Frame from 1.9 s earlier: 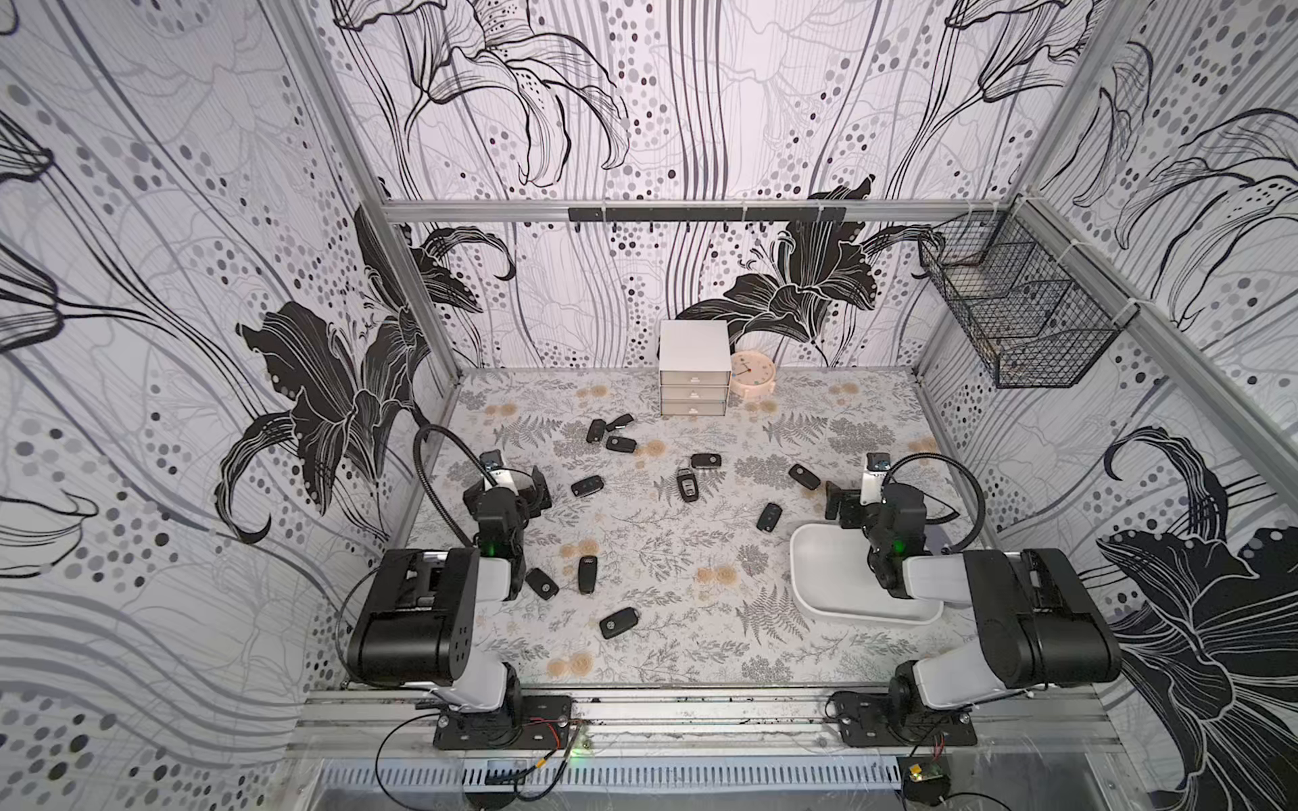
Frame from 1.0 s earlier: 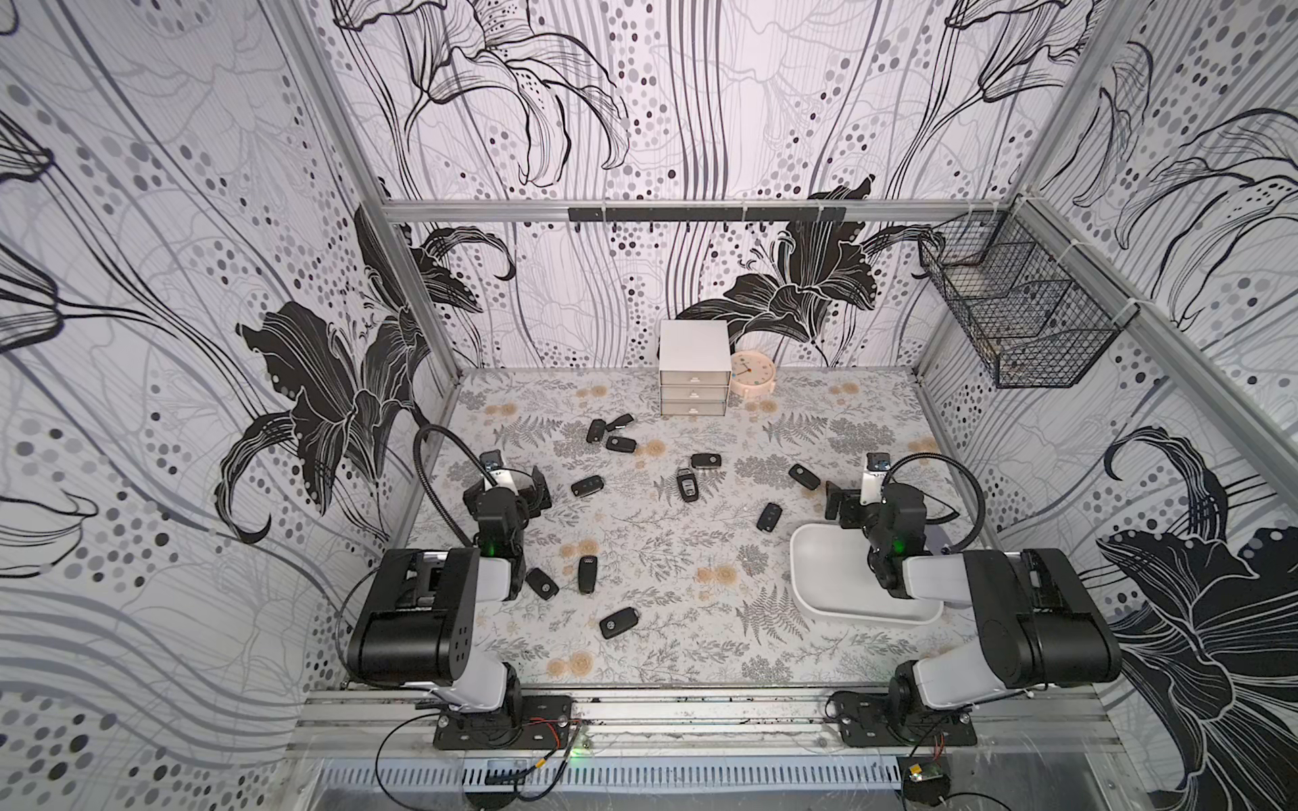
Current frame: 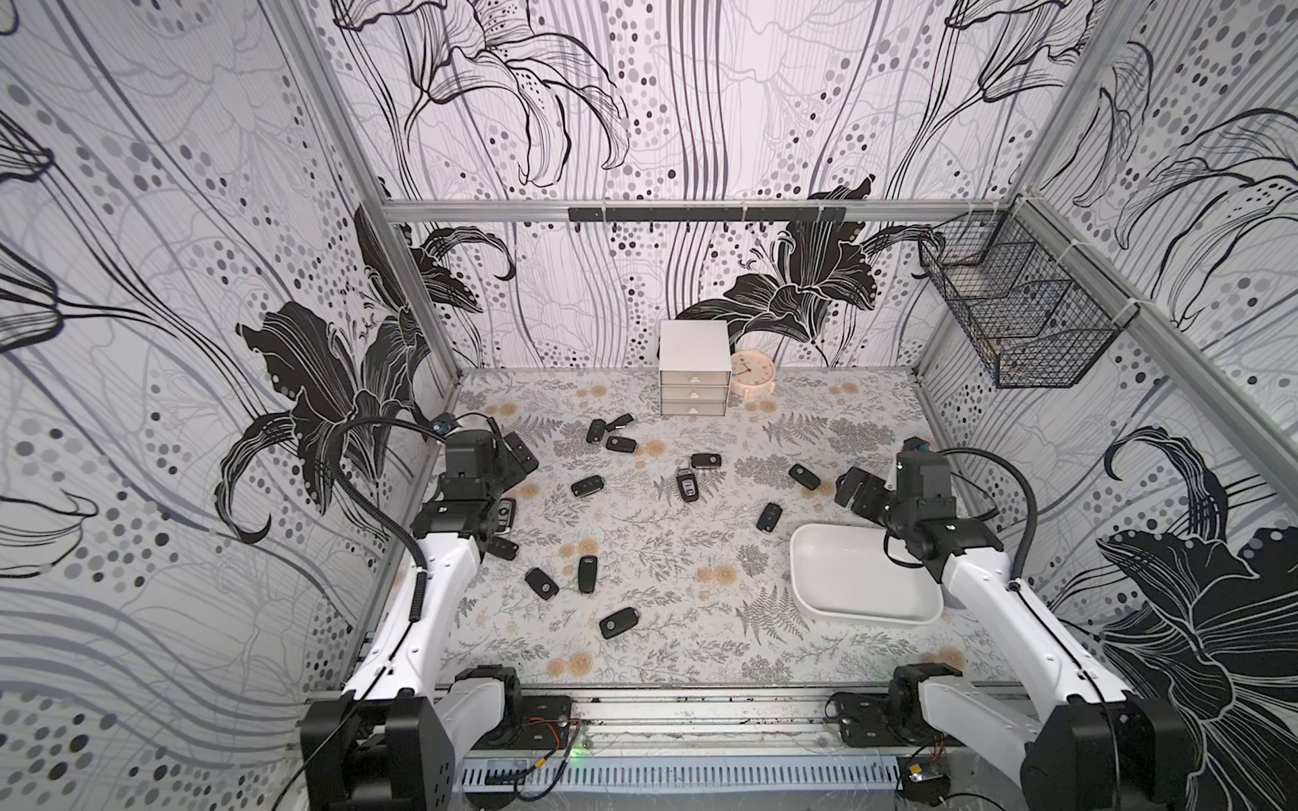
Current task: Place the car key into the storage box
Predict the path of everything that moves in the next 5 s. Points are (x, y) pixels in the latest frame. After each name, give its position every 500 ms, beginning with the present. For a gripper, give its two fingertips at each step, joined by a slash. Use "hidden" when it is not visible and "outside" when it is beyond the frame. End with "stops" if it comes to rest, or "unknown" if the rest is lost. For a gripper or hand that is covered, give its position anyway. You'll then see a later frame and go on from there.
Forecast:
white storage box: (866, 572) (866, 572) (819, 563) (740, 551) (700, 541) (702, 541) (704, 541) stops
robot's left gripper: (474, 474)/(520, 443) (489, 476)/(533, 444) (494, 478)/(538, 447) (483, 481)/(530, 448) (486, 489)/(534, 457) (522, 487)/(569, 460) (553, 500)/(600, 474) (558, 514)/(605, 485) (519, 539)/(564, 504) (533, 567)/(572, 538) (533, 592)/(561, 566)
robot's right gripper: (837, 480)/(883, 502) (768, 540)/(818, 551) (700, 552)/(750, 553) (621, 537)/(669, 534) (608, 522)/(657, 516) (697, 512)/(740, 511) (721, 532)/(760, 532) (710, 516)/(755, 514) (700, 495)/(741, 492) (686, 503)/(726, 493) (685, 507)/(725, 498)

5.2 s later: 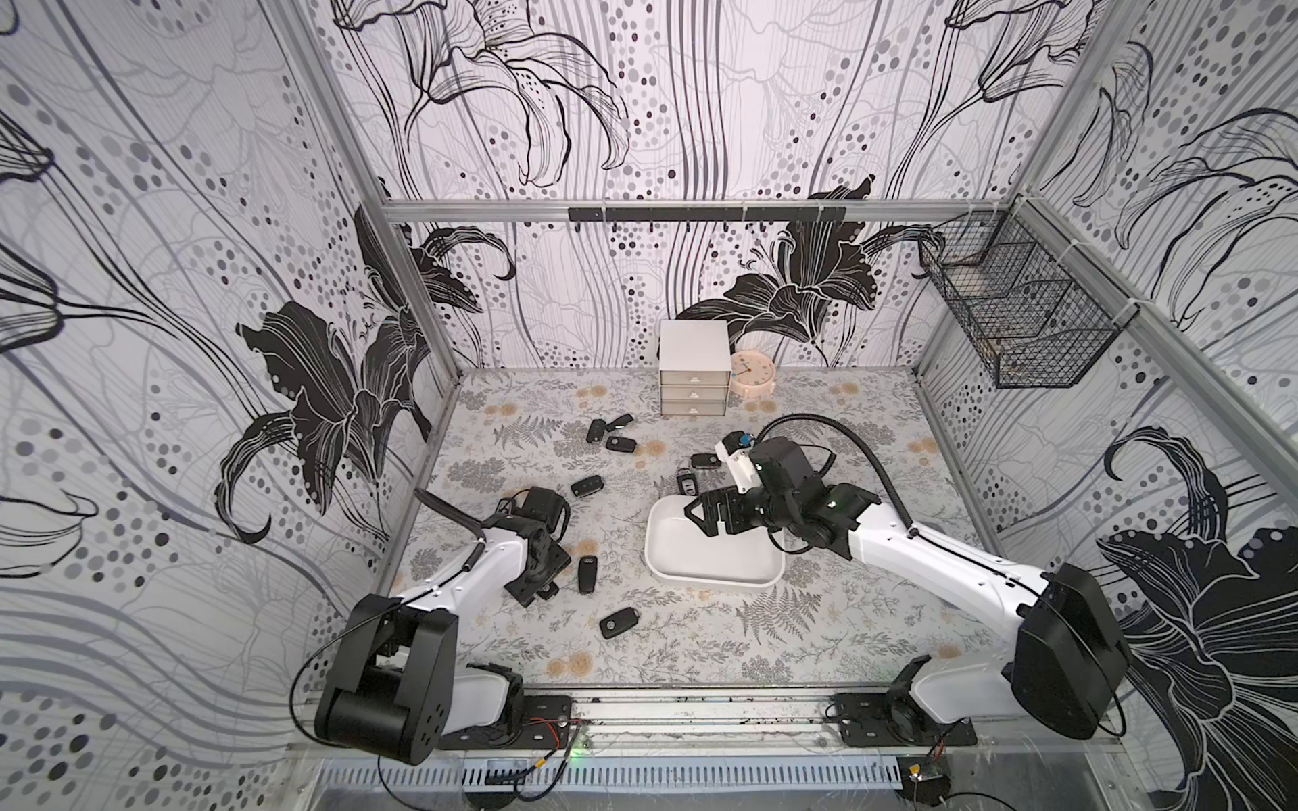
black car key: (542, 582) (542, 584) (548, 586) (576, 556) hidden (677, 527) stops
robot's left gripper: (529, 591)/(554, 567) (533, 590)/(550, 574) (538, 586)/(554, 573) (596, 518)/(613, 512) (659, 506)/(677, 505) (668, 518)/(684, 520) (665, 521)/(681, 523) (660, 524)/(682, 526) (647, 502)/(693, 498) (571, 511)/(622, 489) (498, 562)/(538, 520)
robot's right gripper: (686, 511)/(726, 501) (683, 516)/(724, 505) (680, 516)/(721, 506) (701, 522)/(743, 517) (729, 532)/(772, 524) (742, 538)/(785, 530) (746, 538)/(790, 531) (742, 543)/(787, 536) (734, 537)/(779, 530) (706, 523)/(748, 514) (658, 529)/(696, 512)

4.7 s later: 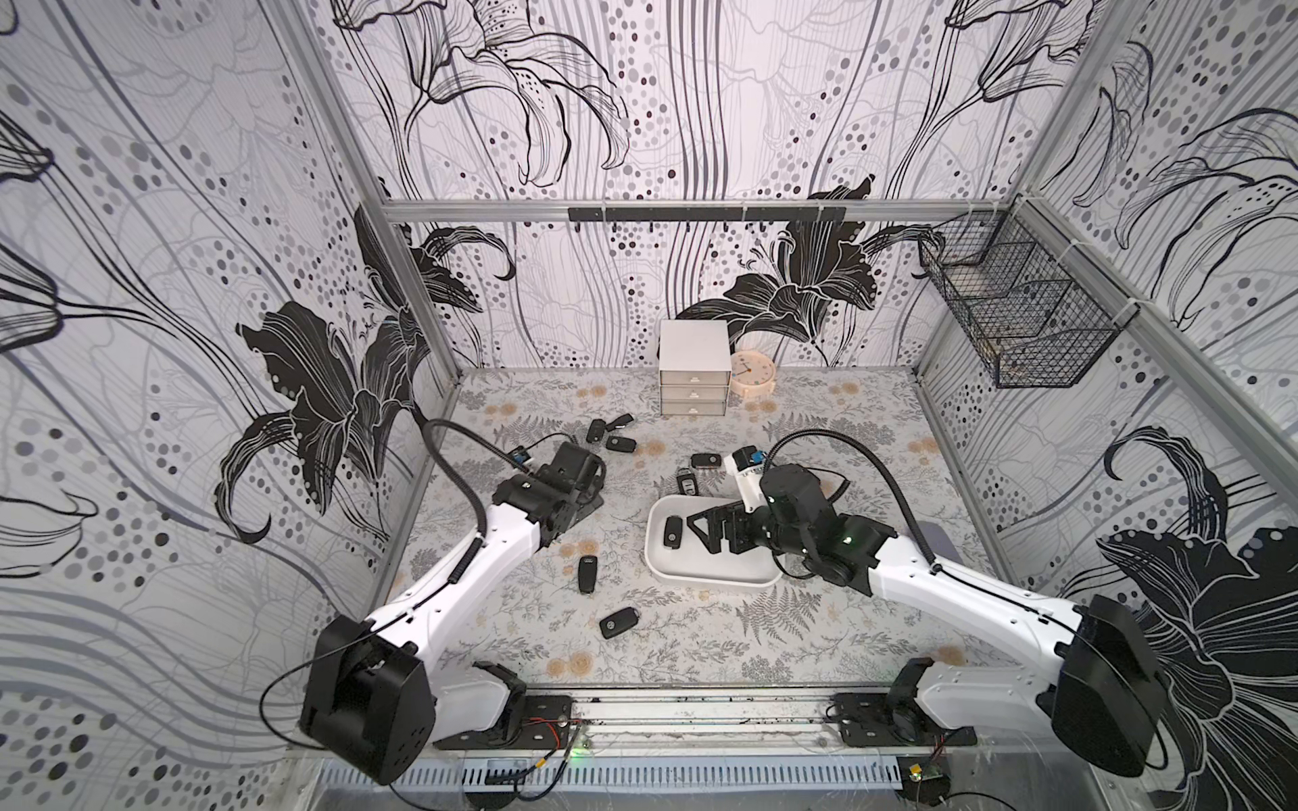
black car key: hidden hidden hidden (501, 547) (501, 549) (527, 551) hidden hidden hidden (695, 531) (692, 533)
robot's left gripper: (536, 528)/(582, 496) (493, 566)/(530, 523) (493, 560)/(516, 532) (492, 563)/(513, 540) (493, 554)/(506, 540) (514, 550)/(529, 537) (585, 517)/(602, 510) (664, 504)/(681, 503) (687, 516)/(704, 516) (685, 524)/(702, 526) (680, 528)/(699, 531)
robot's right gripper: (688, 522)/(729, 510) (650, 535)/(687, 516) (649, 537)/(686, 516) (651, 537)/(688, 514) (653, 537)/(691, 513) (660, 528)/(701, 506) (695, 535)/(739, 518) (736, 547)/(782, 535) (748, 551)/(795, 542) stops

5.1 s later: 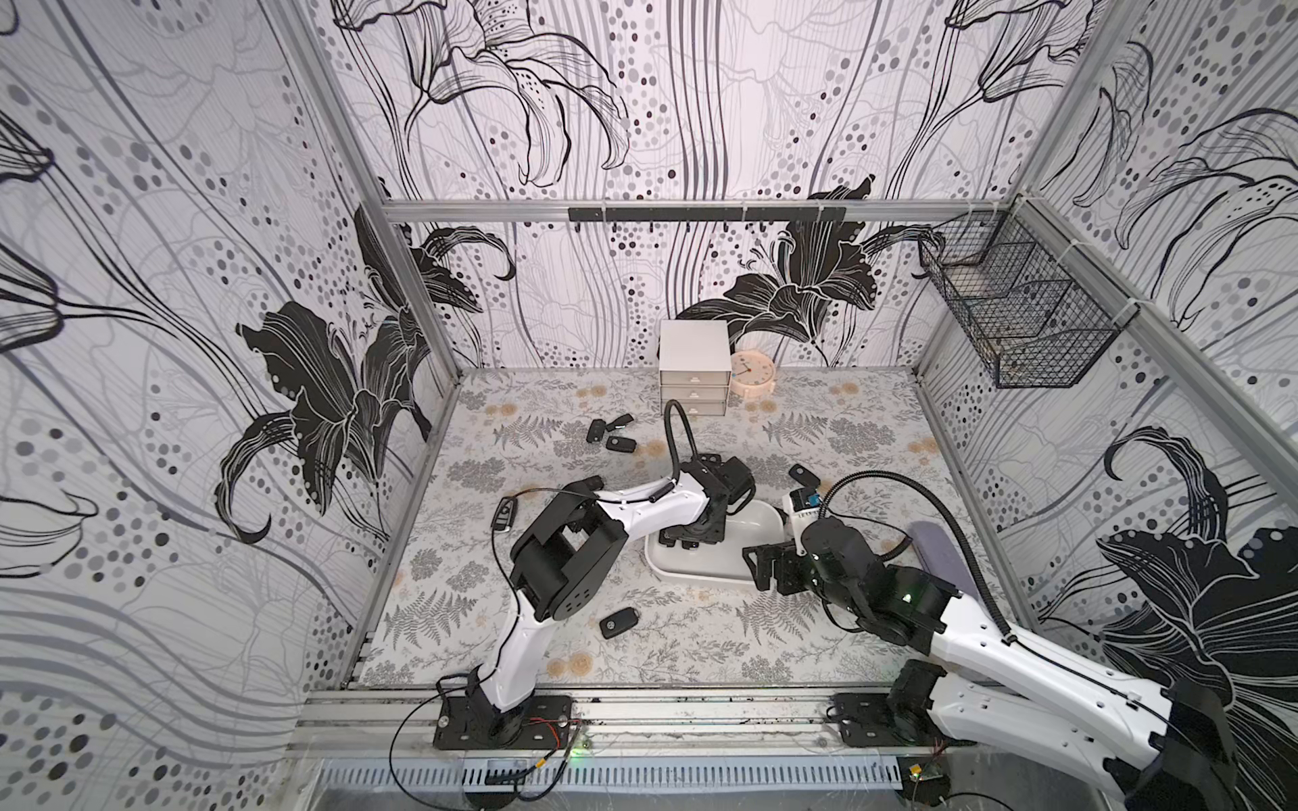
black car key: (803, 476) (803, 476) (803, 476) (803, 476) (803, 476) (803, 476) (802, 476) (799, 477) (794, 478) (757, 492) (722, 527)
robot's left gripper: (679, 528)/(699, 530) (680, 512)/(708, 514) (666, 493)/(718, 490) (635, 482)/(685, 470) (635, 475)/(683, 465) (636, 468)/(682, 452) (635, 477)/(680, 459) (631, 476)/(676, 457) (628, 475)/(674, 456) (619, 478)/(664, 460) (607, 477)/(650, 458)
robot's right gripper: (743, 554)/(790, 545) (751, 543)/(800, 537) (774, 496)/(824, 503) (782, 459)/(829, 471) (782, 455)/(823, 464) (783, 469)/(818, 474) (784, 473)/(812, 476) (795, 473)/(812, 475) (792, 479)/(808, 482) (748, 474)/(766, 476) (710, 524)/(728, 526)

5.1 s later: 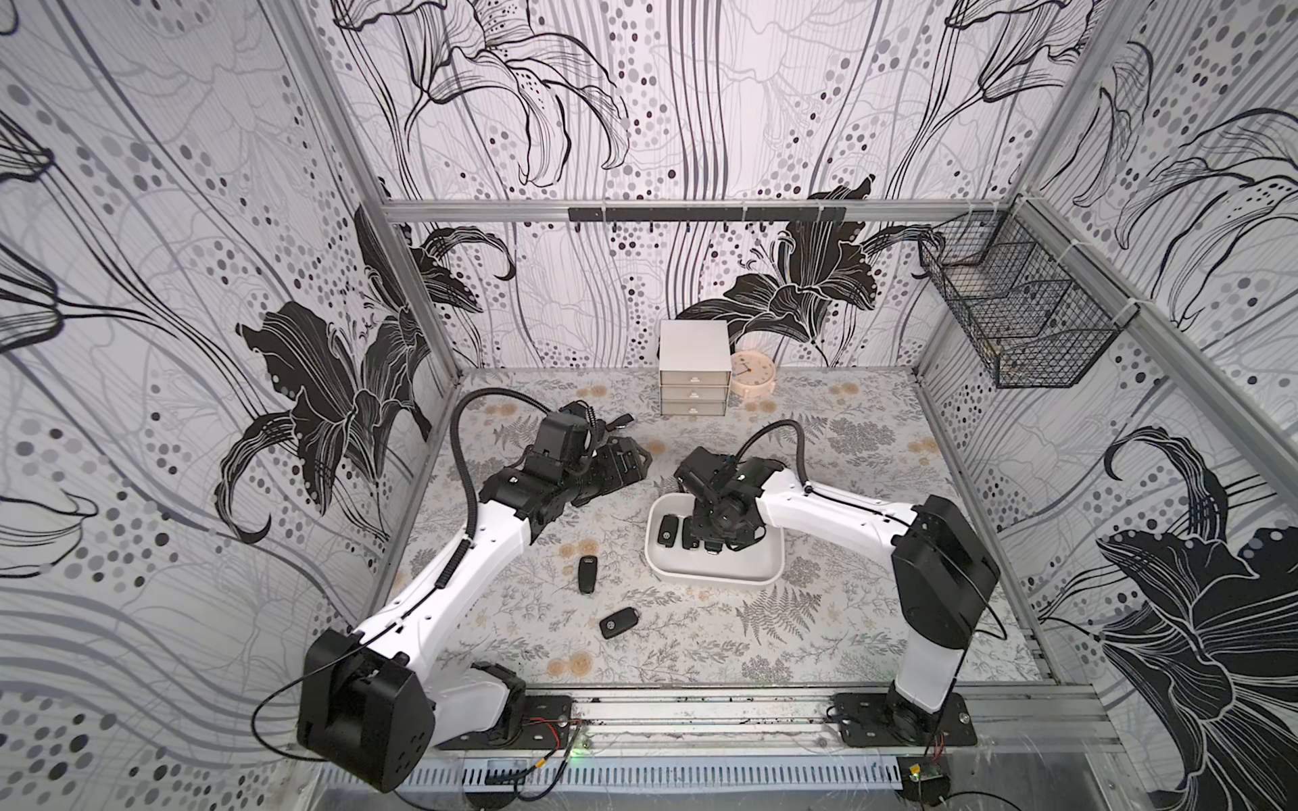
robot's left gripper: (607, 477)/(650, 458) (603, 479)/(646, 460) (602, 479)/(644, 460) (602, 479)/(645, 460) (603, 480)/(645, 461) (606, 462)/(649, 443) (609, 445)/(652, 426) stops
robot's right gripper: (706, 530)/(724, 533) (704, 538)/(722, 541) (695, 529)/(713, 531) (693, 528)/(716, 531) (678, 492)/(719, 493) (697, 448)/(744, 442) (693, 466)/(734, 450) (702, 461)/(743, 447) (702, 461)/(742, 448) (707, 459)/(726, 454) (713, 464)/(728, 460)

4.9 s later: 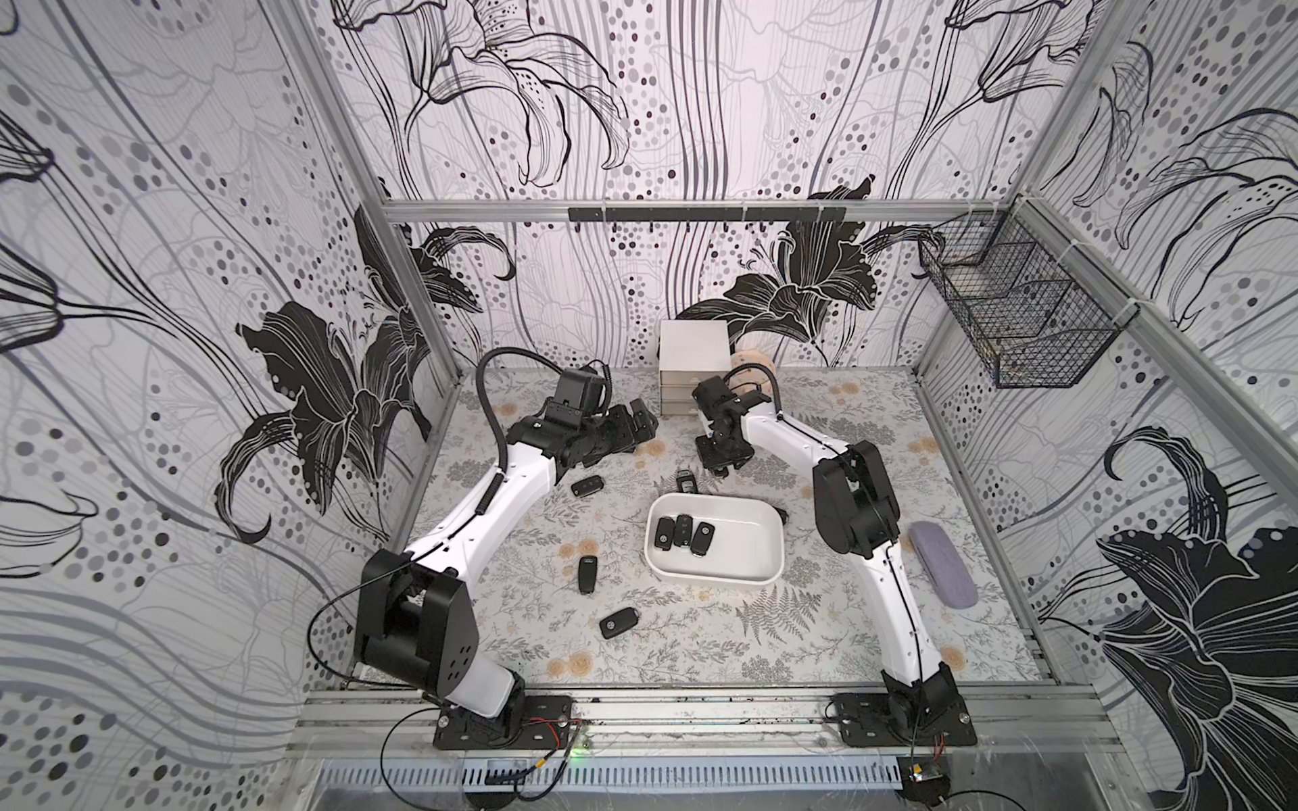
black car key: (714, 464) (736, 470) (732, 525) (726, 540) (719, 540) stops
robot's left gripper: (612, 441)/(654, 421) (613, 461)/(655, 441) (615, 470)/(656, 451) (613, 471)/(655, 454) (612, 473)/(654, 456) (612, 473)/(654, 456) (612, 473)/(654, 456) (612, 474)/(654, 457) (606, 478)/(649, 461) (590, 512)/(629, 484) (579, 548)/(615, 520)
robot's right gripper: (711, 462)/(725, 458) (729, 464)/(745, 464) (724, 519)/(742, 521) (720, 538)/(736, 543) (712, 533)/(728, 538) (713, 529)/(730, 532) (710, 524)/(732, 529) (706, 523)/(724, 527) (700, 514)/(732, 520) (684, 506)/(731, 508) (688, 525)/(731, 520)

